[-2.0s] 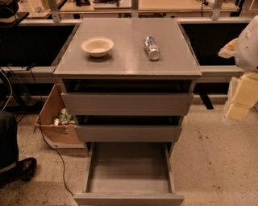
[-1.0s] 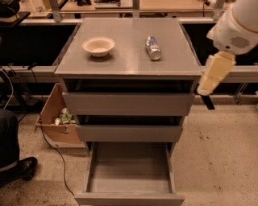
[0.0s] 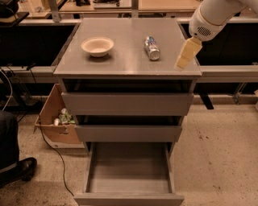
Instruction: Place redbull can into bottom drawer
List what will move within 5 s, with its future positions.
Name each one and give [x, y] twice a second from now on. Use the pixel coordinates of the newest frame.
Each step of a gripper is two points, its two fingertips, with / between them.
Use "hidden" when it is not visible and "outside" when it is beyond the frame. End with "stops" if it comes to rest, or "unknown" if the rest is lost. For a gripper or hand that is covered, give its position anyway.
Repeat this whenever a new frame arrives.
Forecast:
redbull can: [152, 48] [152, 48] [152, 48] [152, 48] [152, 48] [151, 48] [146, 49] [153, 45] [163, 42] [167, 47] [167, 59]
robot gripper with yellow fingers: [178, 68]/[190, 27] [170, 66]/[184, 28] [158, 60]/[174, 27] [149, 58]/[165, 30] [139, 57]/[156, 34] [136, 56]/[150, 38] [142, 54]/[148, 43] [149, 52]/[156, 39] [160, 50]/[167, 36] [162, 56]/[171, 41] [163, 69]/[171, 53]

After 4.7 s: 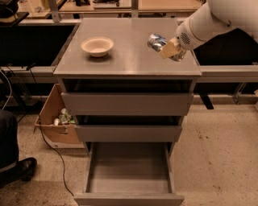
redbull can: [166, 47] [168, 65] [165, 90] [162, 109] [159, 114] [156, 122] [158, 131] [159, 137] [156, 143] [153, 152] [150, 160]
robot gripper with yellow fingers: [162, 56]/[171, 41] [164, 75]/[171, 59] [162, 100]/[170, 84] [159, 118]/[168, 103] [156, 124]/[165, 108] [154, 131]/[163, 116] [156, 139]/[164, 125] [158, 144]/[165, 130] [155, 150]/[162, 137] [152, 159]/[158, 146] [149, 168]/[156, 155]

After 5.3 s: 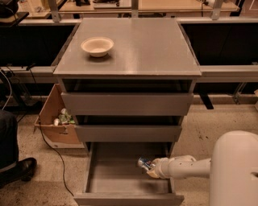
redbull can: [148, 166] [145, 169] [143, 169] [142, 169] [143, 170] [143, 171] [144, 174] [145, 173] [144, 177] [144, 177] [145, 175]
robot gripper with yellow fingers: [148, 173]/[154, 161] [145, 176]/[151, 164] [143, 175]/[150, 164] [141, 175]/[149, 164] [142, 176]/[149, 165] [142, 178]/[149, 165] [139, 182]/[149, 165] [141, 187]/[153, 161] [146, 189]/[159, 161] [154, 190]/[168, 157] [162, 186]/[177, 149]

